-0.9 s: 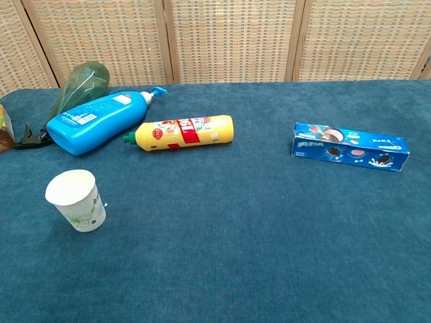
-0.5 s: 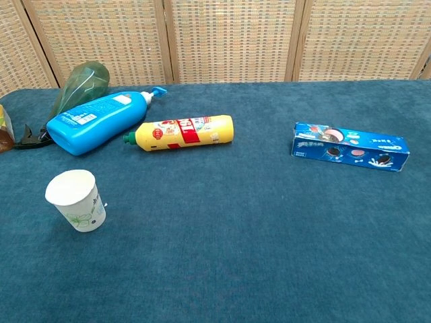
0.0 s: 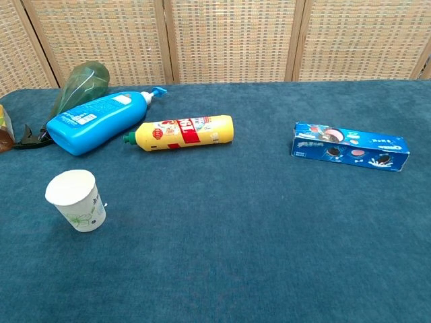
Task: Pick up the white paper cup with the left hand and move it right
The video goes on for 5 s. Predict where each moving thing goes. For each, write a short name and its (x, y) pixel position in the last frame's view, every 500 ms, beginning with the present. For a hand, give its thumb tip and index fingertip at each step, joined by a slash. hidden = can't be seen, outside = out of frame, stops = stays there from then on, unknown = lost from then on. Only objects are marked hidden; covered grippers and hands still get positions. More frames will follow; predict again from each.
white paper cup: (77, 201) (77, 201) (77, 201) (77, 201) (77, 201) (82, 199) (99, 186) (95, 195) (90, 204) (85, 212) (86, 212)
left robot hand: outside outside (0, 182)/(44, 106) (24, 194)/(72, 123) (51, 211)/(97, 155) (73, 210)/(95, 180) (91, 198)/(112, 163) (89, 204)/(114, 154) (88, 214)/(117, 161) (88, 227)/(119, 185) (94, 227)/(118, 195)

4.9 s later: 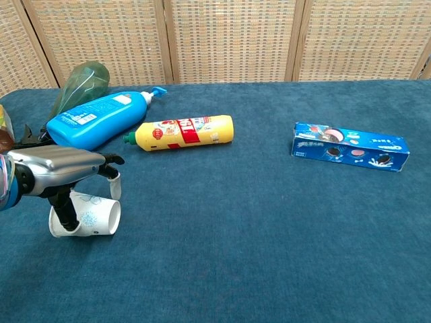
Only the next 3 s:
white paper cup: (84, 215) (94, 202) (124, 171) (130, 187) (114, 196) (104, 198) (104, 199)
left robot hand: (90, 232)/(116, 199) (105, 213)/(123, 184) (133, 176)/(140, 145) (136, 191)/(144, 160) (109, 201)/(121, 166) (82, 197)/(97, 126) outside

